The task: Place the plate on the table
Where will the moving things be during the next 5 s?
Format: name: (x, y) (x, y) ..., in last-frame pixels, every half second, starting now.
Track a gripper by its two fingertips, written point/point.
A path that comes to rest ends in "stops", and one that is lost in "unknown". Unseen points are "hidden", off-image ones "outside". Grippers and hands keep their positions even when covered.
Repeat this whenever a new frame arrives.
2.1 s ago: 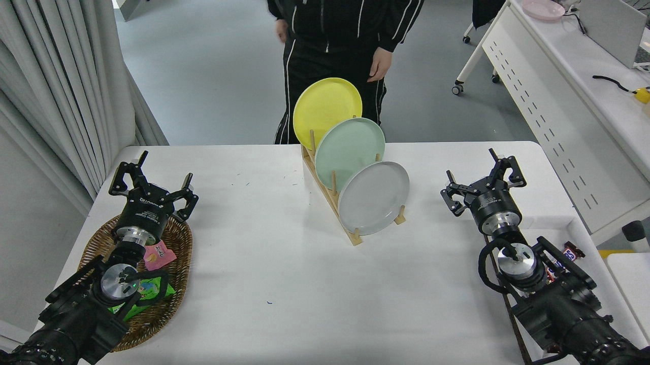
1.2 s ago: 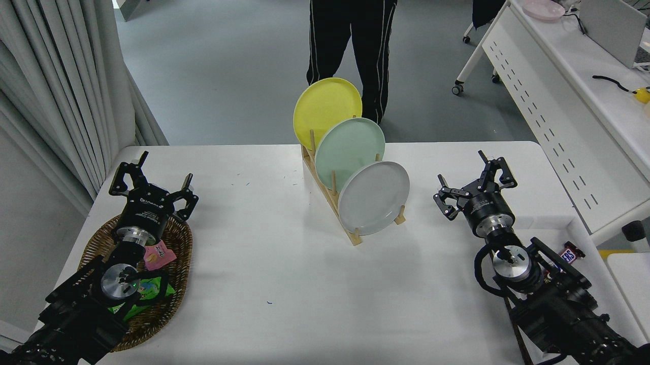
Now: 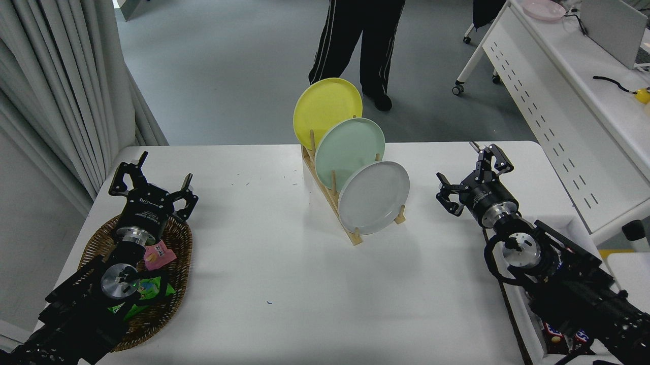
robot's right gripper: (476, 145)/(444, 172) (462, 135)/(442, 172) (444, 132)/(432, 174) (411, 127)/(408, 169) (387, 129)/(388, 170) (377, 130)/(380, 171) (370, 131)/(373, 170) (366, 142)/(368, 168) (369, 149)/(372, 169) (368, 151)/(369, 167) (374, 152)/(375, 162)

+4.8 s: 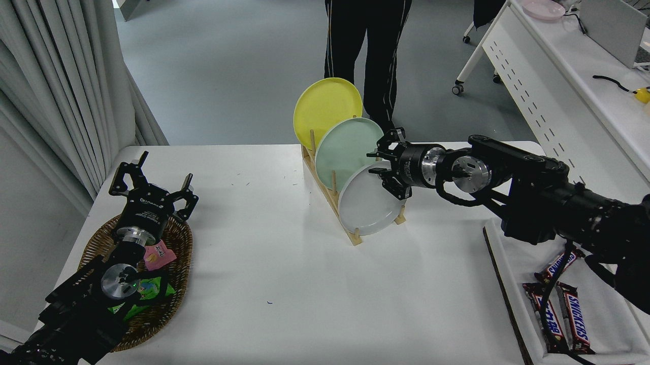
grey plate: (374, 198) (374, 198) (374, 198) (374, 198) (374, 198) (369, 200) (364, 169) (350, 168) (347, 182) (354, 222) (345, 261)
robot's right gripper: (372, 151)/(373, 164) (375, 152)/(376, 162) (374, 154)/(375, 161) (374, 156)/(374, 162) (374, 160)/(374, 160) (372, 159)/(372, 159) (371, 123)/(371, 123) (364, 108)/(364, 108) (365, 138)/(365, 138) (386, 178)/(386, 178) (368, 228)/(368, 228)

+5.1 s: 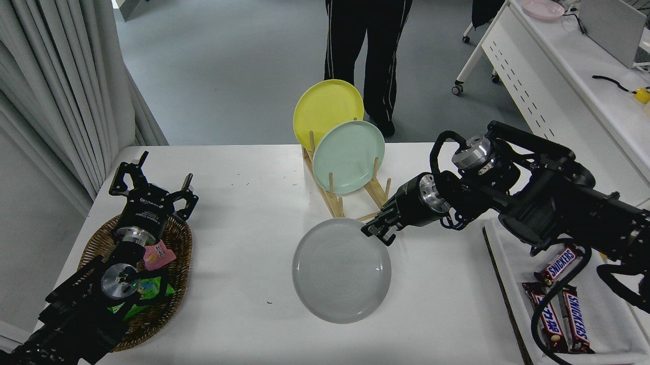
grey plate: (341, 271) (339, 288) (331, 301) (328, 310) (332, 311) stops
robot's right gripper: (369, 232)/(369, 232) (373, 253)/(373, 253) (361, 267)/(361, 267) (357, 276)/(357, 276) (362, 278)/(362, 278) (365, 278)/(365, 278) (373, 270)/(360, 286) (376, 259)/(355, 286) (352, 225)/(337, 258) (360, 149)/(340, 186) (416, 128)/(387, 160)

